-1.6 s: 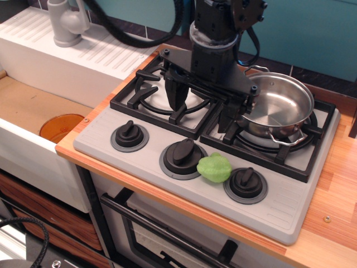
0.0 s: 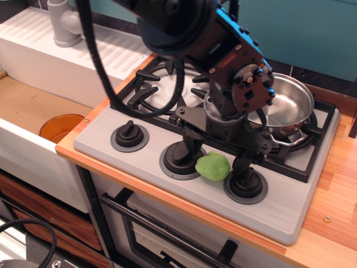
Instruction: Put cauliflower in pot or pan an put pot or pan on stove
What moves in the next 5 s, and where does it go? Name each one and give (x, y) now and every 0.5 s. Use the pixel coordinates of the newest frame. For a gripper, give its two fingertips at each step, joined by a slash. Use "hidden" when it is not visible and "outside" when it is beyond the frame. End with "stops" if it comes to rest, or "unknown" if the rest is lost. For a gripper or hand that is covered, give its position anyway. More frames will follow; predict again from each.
green toy cauliflower: (213, 166) (213, 166) (213, 166) (213, 166) (214, 159) (216, 151) (218, 142) (238, 112) (261, 104) (285, 95) (280, 105)
black robot gripper: (190, 157)/(237, 174) (194, 154)/(239, 171) (194, 156)/(239, 174) (188, 165)/(236, 185) (189, 160)/(236, 180) (192, 151)/(236, 170) (195, 142)/(237, 160) (216, 109)/(259, 128) (240, 102)/(281, 118) (265, 96)/(303, 109) (264, 91)/(310, 107)

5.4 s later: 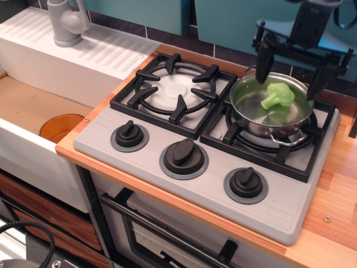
green toy cauliflower: (278, 96) (278, 96) (278, 96) (278, 96) (278, 96) (280, 95) (284, 95) (282, 102) (274, 88) (251, 71) (217, 66)
steel pot with two handles: (272, 105) (272, 105) (272, 105) (272, 105) (272, 105) (273, 104) (276, 103) (272, 107) (264, 91) (238, 72) (204, 68)
black robot gripper: (261, 83)/(310, 100) (218, 53)/(261, 70) (230, 54)/(272, 73) (215, 82)/(258, 99) (215, 99)/(255, 114) (223, 104)/(258, 119) (230, 104)/(244, 109) (227, 102)/(238, 107) (221, 82)/(232, 86) (199, 65)/(210, 70) (168, 66)/(180, 70)

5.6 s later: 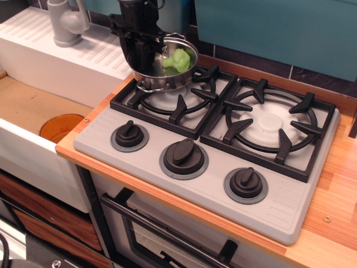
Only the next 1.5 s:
green toy cauliflower: (177, 61) (186, 63) (195, 65) (195, 65)
steel pot with two handles: (163, 63) (173, 67) (182, 69) (182, 69)
black robot gripper: (131, 66)/(143, 71) (139, 60)/(171, 72) (147, 39)/(180, 51) (160, 24)/(195, 38)

